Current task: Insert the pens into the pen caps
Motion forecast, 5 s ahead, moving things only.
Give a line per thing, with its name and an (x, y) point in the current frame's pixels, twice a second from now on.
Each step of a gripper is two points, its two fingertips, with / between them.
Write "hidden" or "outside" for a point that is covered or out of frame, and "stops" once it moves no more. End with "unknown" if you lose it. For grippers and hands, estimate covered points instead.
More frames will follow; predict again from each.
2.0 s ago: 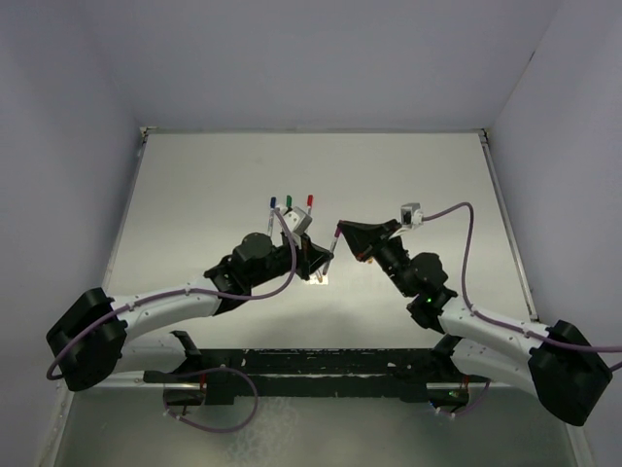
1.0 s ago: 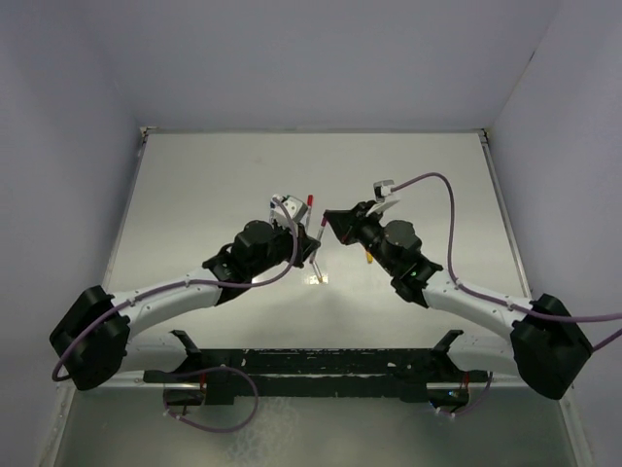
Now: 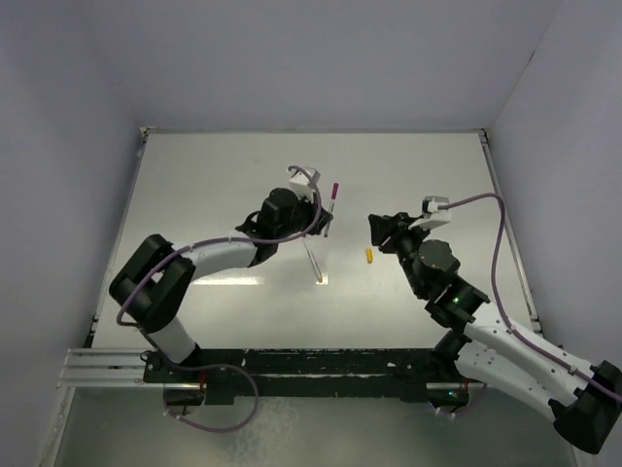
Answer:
white pen with yellow tip: (315, 265) (315, 265) (315, 265) (315, 265) (315, 265) (314, 265) (313, 265) (305, 267) (300, 274) (303, 283) (313, 278)
robot's left gripper: (331, 215)/(331, 215) (331, 215)/(332, 215) (323, 218)/(329, 218) (321, 212)/(329, 213) (312, 244)/(324, 247) (304, 254)/(321, 258) (303, 260)/(320, 264) (297, 270)/(305, 272) (300, 275)/(300, 275) (303, 284)/(303, 284) (315, 281)/(315, 281)
robot's right gripper: (371, 215)/(382, 215) (374, 227)/(386, 228) (370, 230)/(382, 231) (370, 232)/(382, 233) (370, 235)/(382, 235) (370, 241)/(382, 241) (370, 240)/(381, 241) (372, 238)/(384, 239) (377, 238)/(390, 240) (378, 243)/(389, 244) (363, 242)/(372, 242)

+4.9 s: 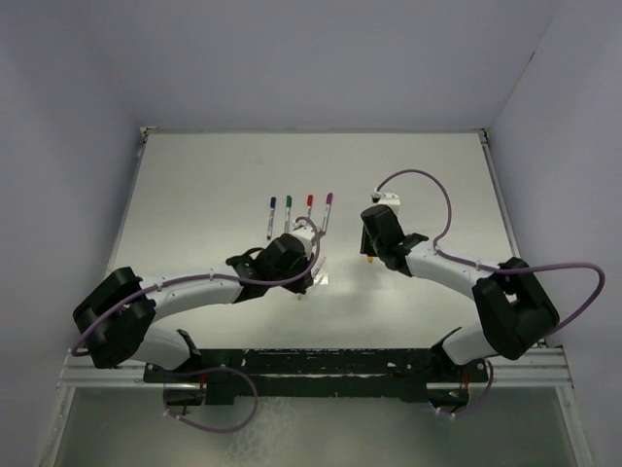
white pen with yellow tip: (312, 278) (318, 278) (319, 278) (320, 278) (328, 271) (337, 262) (345, 253) stops
yellow pen cap: (369, 256) (369, 256) (369, 256) (369, 256) (369, 245) (369, 231) (367, 220) (362, 223) (361, 225) stops
robot's left gripper: (312, 282)/(312, 282) (317, 282)/(317, 282) (319, 282)/(319, 282) (319, 282)/(319, 282) (329, 274)/(329, 274) (344, 260)/(344, 260) stops
robot's right gripper: (366, 242)/(375, 242) (362, 247)/(371, 247) (364, 249)/(372, 249) (368, 249)/(368, 249) (364, 223)/(365, 223) (368, 222)/(368, 222) (372, 211)/(372, 211) (368, 213)/(368, 213) (366, 214)/(366, 214) (367, 213)/(367, 213) (362, 216)/(362, 216)

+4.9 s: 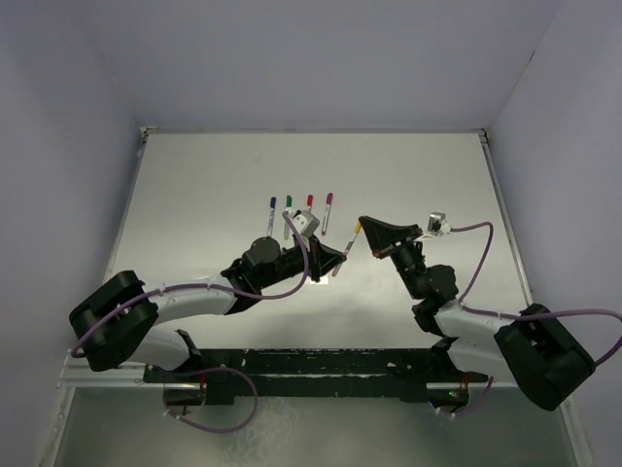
white pen with yellow tip: (346, 252) (344, 251) (343, 244) (341, 228) (322, 212) (285, 213) (259, 214) stops
yellow pen cap: (358, 227) (353, 229) (352, 223) (347, 207) (325, 190) (286, 192) (259, 194) (259, 197) hidden (259, 197) (259, 197)
robot's left gripper: (346, 256)/(346, 256) (345, 251)/(345, 251) (345, 242)/(345, 242) (343, 236)/(343, 236) (329, 221)/(329, 221) (274, 212)/(274, 212) (258, 220)/(258, 220) (256, 216)/(262, 215) (251, 207)/(260, 206) (233, 201)/(259, 198) (213, 220)/(244, 214)
robot's right gripper: (363, 216)/(363, 216) (355, 219)/(355, 219) (353, 215)/(353, 215) (351, 210)/(351, 210) (361, 208)/(372, 205) (368, 222)/(382, 222) (366, 226)/(380, 226) (365, 228)/(379, 229) (365, 229)/(379, 229) (383, 227)/(398, 229) (433, 222)/(450, 233)

